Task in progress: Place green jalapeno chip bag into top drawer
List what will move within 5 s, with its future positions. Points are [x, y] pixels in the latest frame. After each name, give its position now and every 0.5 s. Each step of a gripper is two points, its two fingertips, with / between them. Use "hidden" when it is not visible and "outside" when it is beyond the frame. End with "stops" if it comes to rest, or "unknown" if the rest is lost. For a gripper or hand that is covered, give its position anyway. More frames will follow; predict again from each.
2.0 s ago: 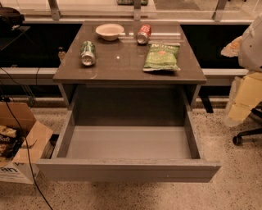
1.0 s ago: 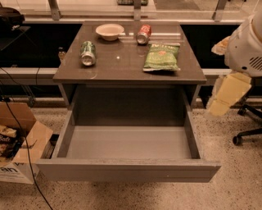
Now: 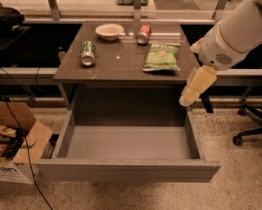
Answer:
robot gripper: [184, 103]/[191, 48] [176, 100]/[186, 48] [163, 92]/[174, 45] [159, 87]/[172, 45] [155, 81]/[170, 45] [152, 77]/[167, 45] [148, 76]/[164, 45] [150, 75]/[165, 47] [152, 74]/[165, 48] [152, 74]/[164, 49] [151, 74]/[162, 49]

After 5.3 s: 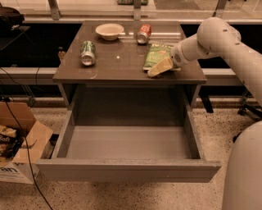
green jalapeno chip bag: [162, 57] [159, 54] [158, 54] [156, 55] [154, 56] [151, 62] [152, 74] [152, 84] [149, 99] [146, 116] [141, 126]
robot gripper: [150, 74]/[161, 50] [150, 68]/[159, 51] [151, 59]/[155, 54] [149, 56]/[152, 52] [147, 57]/[150, 53] [146, 63]/[149, 58] [147, 75]/[149, 70] [147, 85]/[149, 80] [144, 100]/[147, 95] [140, 116]/[142, 111] [134, 126]/[136, 122]

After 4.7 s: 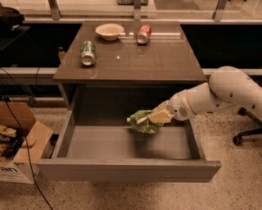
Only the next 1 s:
green jalapeno chip bag: [145, 121] [139, 129] [134, 136]
robot gripper: [138, 121]/[140, 117] [132, 129]/[134, 124] [126, 137]/[129, 132]

